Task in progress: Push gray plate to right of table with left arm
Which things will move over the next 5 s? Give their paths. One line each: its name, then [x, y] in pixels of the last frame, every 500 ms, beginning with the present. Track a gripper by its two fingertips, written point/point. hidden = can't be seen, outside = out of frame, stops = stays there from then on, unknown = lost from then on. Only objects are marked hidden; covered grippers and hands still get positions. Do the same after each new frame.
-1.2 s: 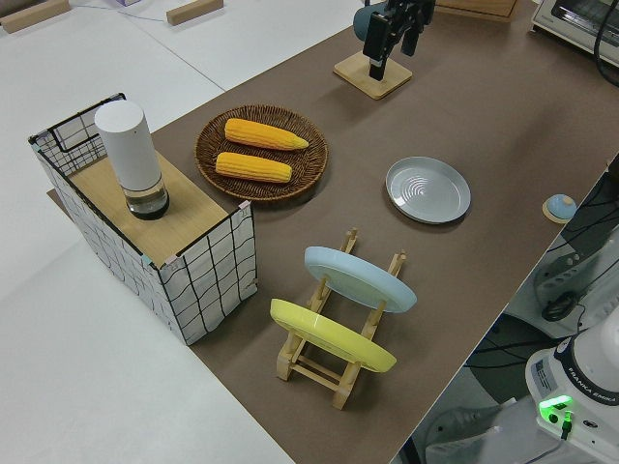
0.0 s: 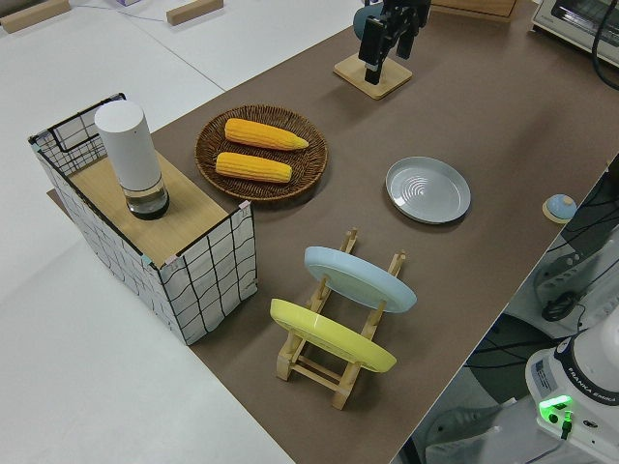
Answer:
gray plate: [428, 189] [428, 189] [428, 189] [428, 189] [428, 189] [428, 189] [428, 188] [428, 188] [433, 175] [441, 159] [450, 143]
black robot gripper: [371, 82]/[403, 57] [376, 115]/[405, 88] [380, 147]/[406, 119] [385, 179]/[408, 149] [399, 204]/[418, 172] [408, 217]/[423, 189] [411, 217]/[420, 198] [414, 217]/[418, 208] [424, 205]/[427, 198] [435, 189]/[437, 182] [448, 173]/[451, 166]

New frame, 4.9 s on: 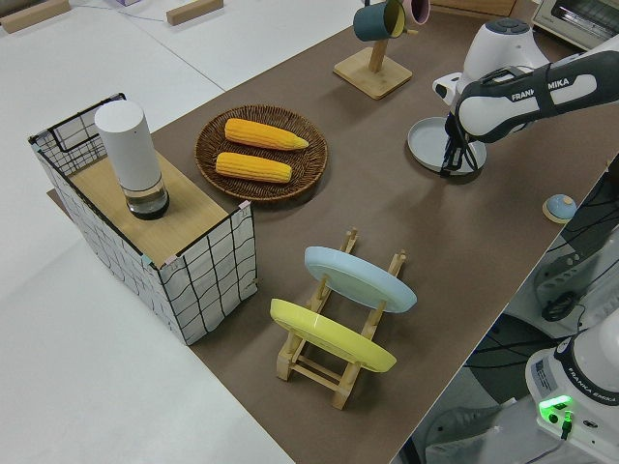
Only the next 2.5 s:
gray plate: [447, 146] [471, 126] [496, 107] [501, 104] stops
black robot gripper: [444, 176]/[447, 169] [472, 155]/[475, 148] [499, 133]/[502, 127] [499, 128]/[506, 113] [483, 120]/[494, 99] [433, 99]/[452, 77]

